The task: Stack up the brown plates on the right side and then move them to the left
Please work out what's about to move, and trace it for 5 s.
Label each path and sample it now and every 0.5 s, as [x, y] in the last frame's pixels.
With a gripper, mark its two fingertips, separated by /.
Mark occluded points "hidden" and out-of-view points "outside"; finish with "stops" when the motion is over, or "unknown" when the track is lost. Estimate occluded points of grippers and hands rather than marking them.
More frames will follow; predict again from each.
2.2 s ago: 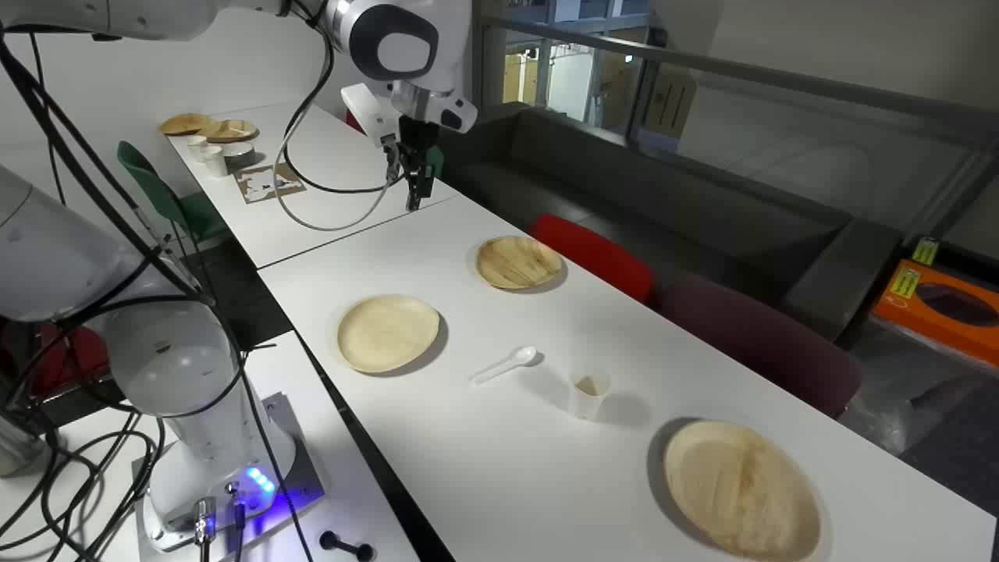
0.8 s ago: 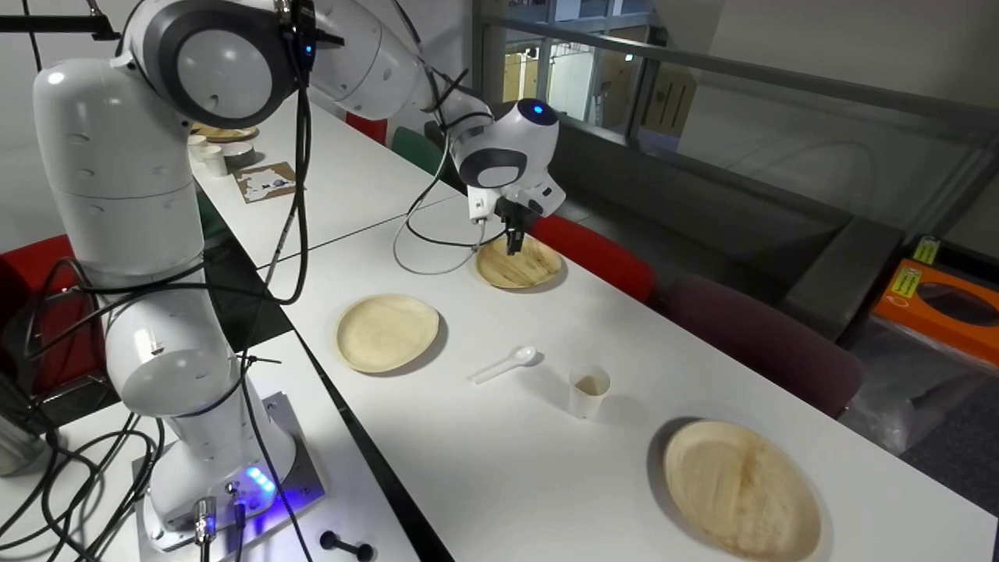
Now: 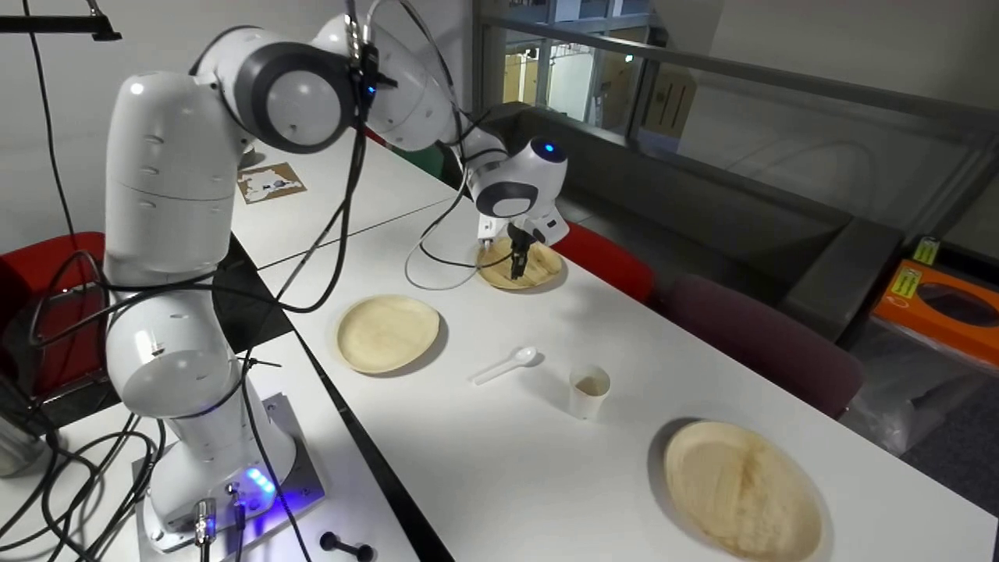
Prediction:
dark-grained brown plate: [518, 262] [518, 262] [517, 261] [517, 259] [553, 262] [589, 265] [628, 289] [676, 372] [724, 456] [739, 454] [757, 481]
gripper: [514, 278]/[515, 251] [525, 307]/[528, 282] [535, 294]/[537, 271] [537, 285]/[538, 278] [540, 279]/[540, 277] [569, 265]/[570, 263] [609, 293]/[610, 290] [642, 382]/[645, 380] [668, 452]/[672, 451] [675, 428]/[679, 427] [690, 444]/[695, 444]

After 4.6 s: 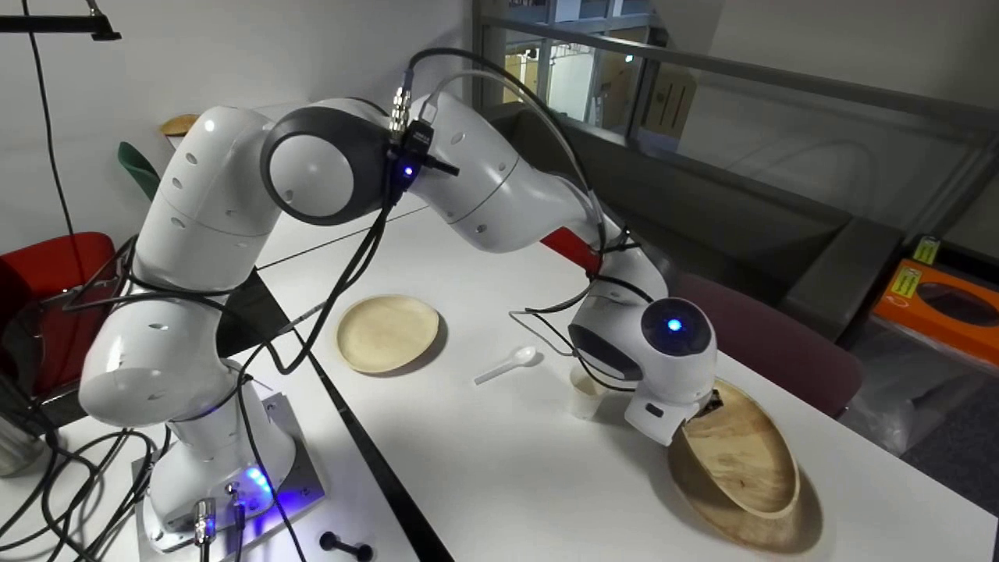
dark-grained brown plate: [740, 448] [762, 489] [768, 496] stops
large brown plate: [745, 486] [758, 490] [767, 497] stops
gripper: [676, 425]/[680, 424] [695, 452]/[699, 452] [682, 455]/[719, 457] [634, 385]/[682, 378] [545, 305]/[581, 292] [475, 280]/[505, 266] [477, 284]/[507, 271] [448, 323]/[479, 313] [417, 320]/[449, 316] [405, 333]/[438, 333] [407, 340]/[439, 341]

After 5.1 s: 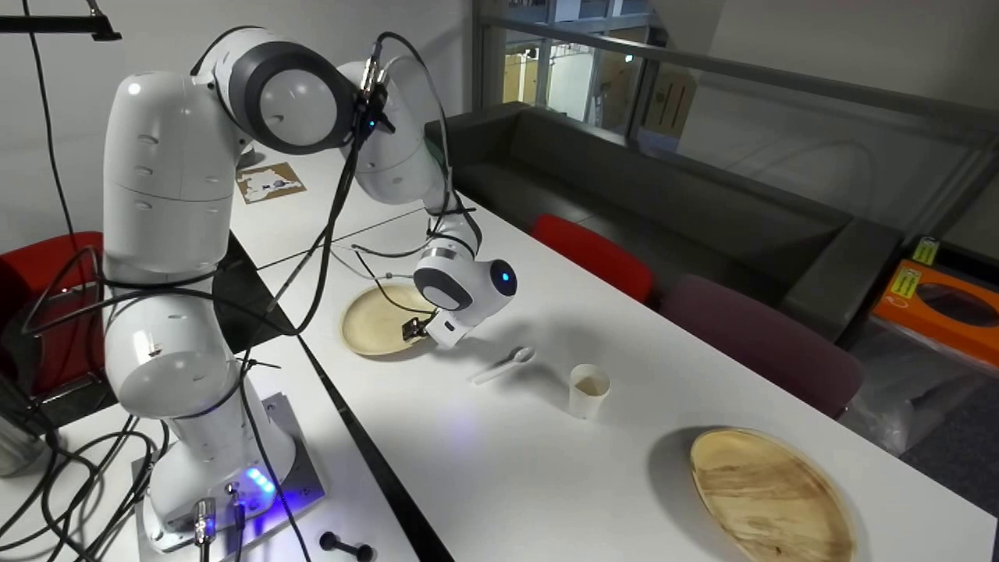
pale brown plate: [390, 318] [389, 322] [379, 350] [417, 331] [491, 312] [571, 342] [636, 387] [685, 427] [693, 427] [644, 445] [616, 463]
gripper: [407, 341]/[439, 341] [409, 344]/[429, 342] [420, 336]/[425, 335] [447, 293]/[450, 292] [519, 266]/[522, 265] [617, 292]/[621, 291] [688, 327]/[693, 325] [690, 363]/[694, 360] [723, 335]/[726, 332] [643, 382]/[646, 379] [652, 380]/[656, 379]

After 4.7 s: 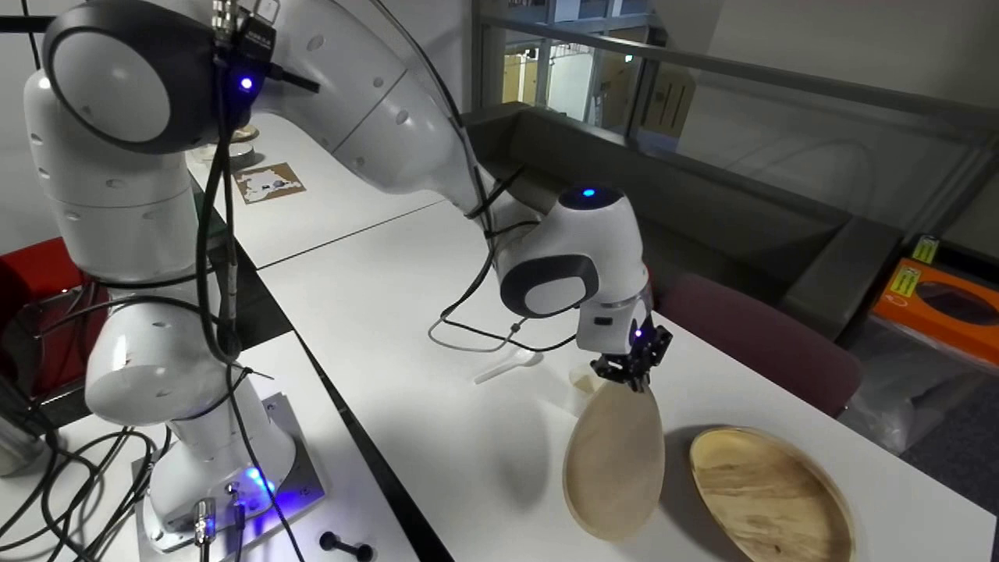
pale brown plate: [613, 457] [617, 467] [621, 477] [638, 493] hidden hidden hidden hidden [843, 512] [829, 508] [807, 502]
gripper: [640, 390]/[644, 388] [668, 382]/[673, 381] [687, 441]/[693, 442] [674, 505]/[678, 508] outside [852, 535]/[859, 542] [874, 541]/[881, 549] outside outside outside [814, 542]/[813, 547]

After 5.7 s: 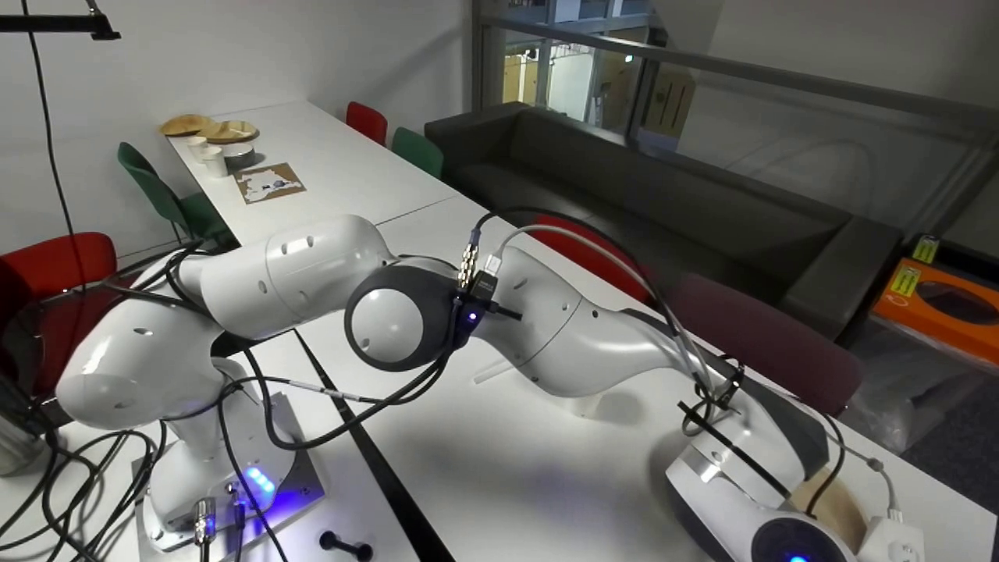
dark-grained brown plate: [771, 500] [771, 500] [771, 500] [771, 500] [771, 500] [771, 500] [769, 499] [753, 495] [730, 491] [718, 513] [721, 549]
pale brown plate: [784, 500] [779, 498] [779, 498] [779, 498] [779, 498] [779, 498] [776, 497] [757, 492] [731, 488] [718, 510] [721, 547]
large brown plate: [773, 501] [773, 501] [773, 501] [773, 501] [773, 501] [773, 501] [771, 501] [755, 499] [731, 495] [718, 516] [721, 551]
gripper: outside [835, 524]/outside [915, 467]/[990, 558] [829, 462]/[905, 528] [786, 487]/[863, 531] [780, 486]/[854, 528] [744, 498]/[808, 533] [702, 502]/[756, 531] [680, 522]/[734, 543] outside outside

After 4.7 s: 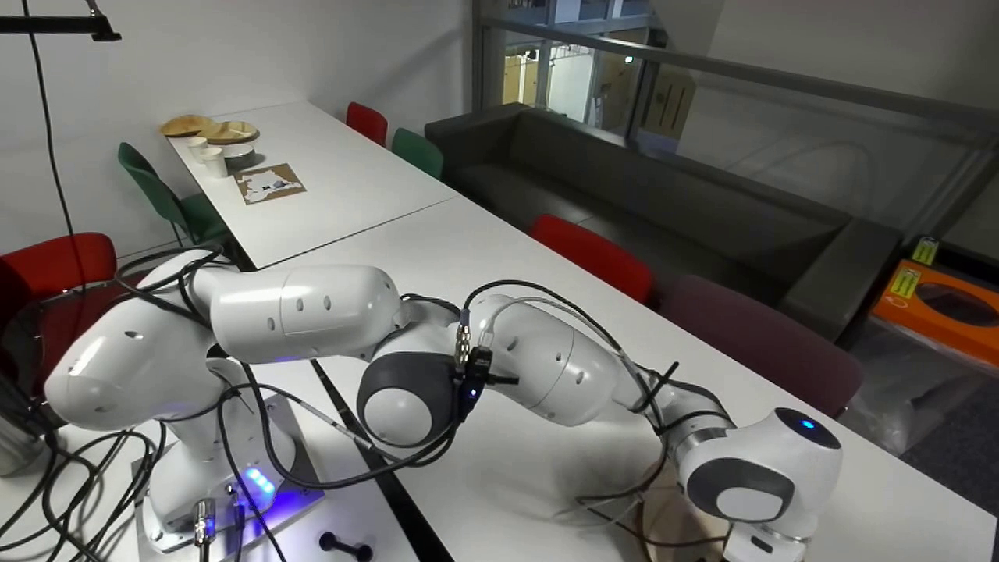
dark-grained brown plate: [718, 526] [722, 559] [720, 559] hidden hidden hidden hidden hidden [687, 520] [643, 509] [593, 496]
pale brown plate: [718, 523] [722, 557] [720, 557] hidden hidden hidden [749, 560] [720, 540] [691, 519] [642, 506] [591, 494]
large brown plate: [718, 529] [722, 560] [720, 560] hidden hidden hidden hidden hidden [687, 523] [644, 512] [595, 499]
gripper: outside outside outside outside outside outside outside outside outside/[708, 559] outside/[662, 527] outside/[617, 514]

